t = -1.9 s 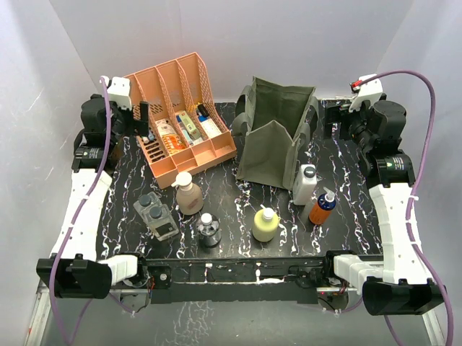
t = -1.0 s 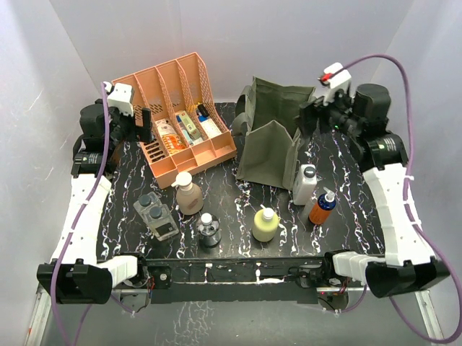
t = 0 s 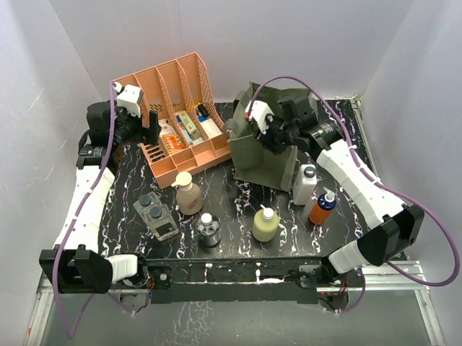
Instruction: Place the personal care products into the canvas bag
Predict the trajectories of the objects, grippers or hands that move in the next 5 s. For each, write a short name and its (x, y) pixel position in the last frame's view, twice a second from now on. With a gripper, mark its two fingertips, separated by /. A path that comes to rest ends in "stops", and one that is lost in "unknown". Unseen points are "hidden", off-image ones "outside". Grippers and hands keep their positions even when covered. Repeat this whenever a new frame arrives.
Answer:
olive green canvas bag: (271, 136) (261, 152) (266, 154) stops
white bottle with dark cap: (305, 185) (305, 185) (305, 185) (305, 185) (305, 185) (305, 185) (305, 185) (305, 185) (310, 185) (329, 137) (314, 97)
left gripper: (154, 112)/(154, 145) (163, 115)/(160, 147) (165, 115)/(162, 148) (165, 115)/(161, 148) (165, 116)/(162, 149) (165, 117)/(162, 149) (170, 128)/(164, 159) (173, 136)/(165, 166) (191, 139)/(179, 167) (223, 134)/(206, 161) (256, 148)/(235, 168)
right gripper: (259, 141)/(272, 152) (250, 165)/(266, 177) (291, 149)/(302, 168) (309, 161)/(319, 184) (307, 168)/(316, 193) (304, 164)/(309, 190) (303, 162)/(306, 188) (303, 160)/(304, 187) (311, 161)/(311, 185) (330, 115)/(331, 140) (322, 77)/(324, 102)

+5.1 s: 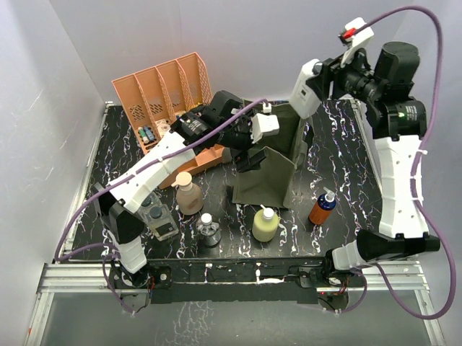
white bottle with dark cap: (307, 89) (277, 112) (255, 127) (256, 133) (254, 147) (259, 153) stops
left gripper: (264, 154)/(243, 171) (260, 157)/(243, 169) (253, 167)/(246, 172) (248, 172)/(242, 176) (245, 175)/(240, 178) (242, 180)/(237, 183) (241, 182)/(236, 184) stops
right gripper: (317, 69)/(319, 94) (285, 89)/(288, 110) (259, 108)/(264, 123) (257, 117)/(265, 131) (251, 134)/(261, 145) (254, 141)/(263, 151) (255, 145)/(264, 154) (255, 145)/(264, 154) (253, 143)/(263, 154) (253, 143)/(263, 153) (256, 140)/(266, 151)

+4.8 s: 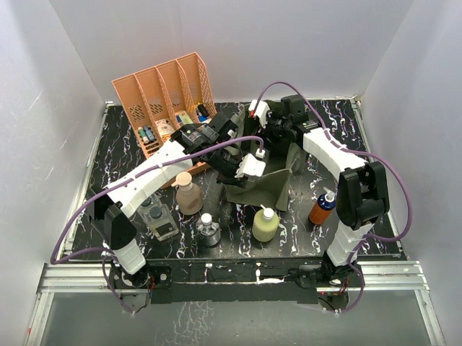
olive green canvas bag: (263, 156) (264, 155) (266, 154) (267, 154) (268, 152) (270, 152) stops
white bottle with dark cap: (258, 155) (260, 154) (261, 151) (262, 147) (263, 144) stops
orange and blue pump bottle: (322, 208) (322, 208) (322, 208) (322, 208) (322, 208) (322, 208) (322, 208) (322, 208) (322, 207) (324, 200) (334, 153)
left gripper: (244, 182)/(239, 185) (246, 182)/(241, 185) (248, 181)/(243, 184) (249, 178)/(243, 181) (250, 176)/(244, 179) (253, 172)/(245, 177) (258, 168)/(243, 177) (262, 165)/(243, 177) stops
right gripper: (256, 141)/(266, 151) (257, 140)/(268, 151) (258, 136)/(271, 149) (260, 130)/(274, 145) (262, 123)/(277, 140) (294, 129)/(308, 147) (313, 167)/(326, 189) (321, 189)/(332, 211) (322, 188)/(333, 208) (327, 180)/(336, 199) (341, 132)/(347, 151)

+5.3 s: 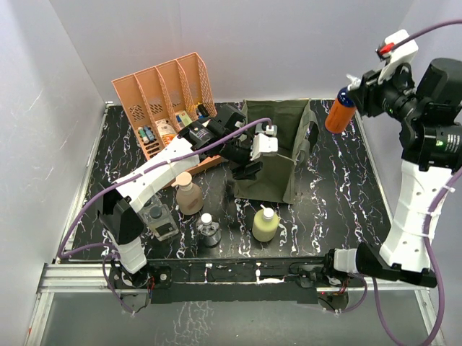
olive green canvas bag: (273, 151) (273, 151) (271, 152) (269, 154) (267, 155) (265, 156) (269, 154) (272, 152) stops
white bottle with dark cap: (266, 142) (266, 142) (265, 145) (265, 148) (265, 152) (264, 154) (263, 154) (261, 154) hidden hidden hidden
orange and blue pump bottle: (342, 107) (318, 100) hidden hidden hidden hidden hidden hidden (270, 160) (269, 158) (269, 156)
left gripper: (262, 167)/(243, 178) (261, 167)/(243, 178) (257, 171)/(243, 180) (254, 175)/(243, 182) (251, 179)/(243, 184) (248, 182)/(243, 186) (248, 182)/(243, 186) (249, 181)/(244, 184) (248, 178)/(243, 182) stops
right gripper: (351, 86)/(357, 105) (321, 75)/(333, 88) (310, 96)/(320, 109) (298, 117)/(308, 129) (287, 138)/(296, 150) (276, 156)/(285, 167) (272, 152)/(281, 163) (266, 151)/(275, 161) (260, 152)/(270, 162) (261, 144)/(270, 155) (269, 128)/(279, 141)

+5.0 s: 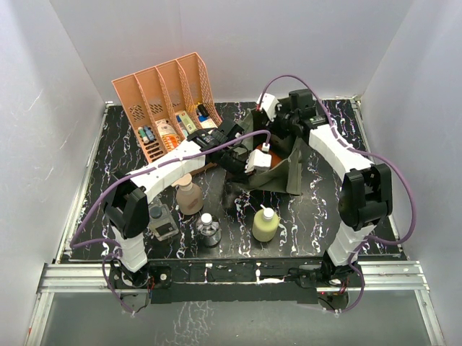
left gripper: (247, 177)/(242, 180) (247, 177)/(242, 180) (248, 177)/(243, 180) (249, 175)/(244, 179) (251, 175)/(246, 178) (252, 176)/(247, 180) (253, 179)/(248, 183) (253, 180)/(248, 184) (255, 175)/(250, 179) stops
right gripper: (269, 128)/(279, 141) (271, 119)/(282, 132) (273, 122)/(283, 135) (274, 122)/(285, 135) (275, 121)/(286, 134) (275, 130)/(287, 143) (276, 150)/(286, 162) (275, 150)/(286, 161) (273, 140)/(283, 152) (272, 141)/(282, 152) (272, 144)/(282, 155)

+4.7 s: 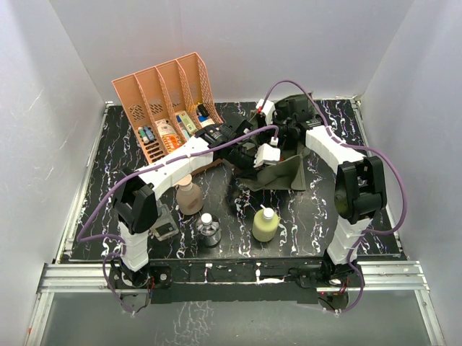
orange and blue pump bottle: (273, 155) hidden hidden hidden hidden hidden hidden hidden (272, 131) (271, 119) (271, 112)
left gripper: (256, 174)/(251, 178) (258, 172)/(253, 176) (258, 172)/(253, 176) (258, 171)/(253, 175) (258, 171)/(253, 174) (259, 170)/(253, 174) (259, 170)/(254, 174) (260, 169)/(254, 174) (261, 168)/(253, 174) (265, 163)/(250, 174) (272, 158)/(251, 172)
right gripper: (271, 141)/(282, 152) (273, 145)/(282, 155) (273, 142)/(283, 153) (271, 144)/(281, 154) (269, 145)/(278, 155) (266, 147)/(276, 156) (268, 146)/(277, 155) (274, 138)/(283, 149) (279, 129)/(288, 142) (279, 118)/(288, 132) (281, 110)/(288, 125)

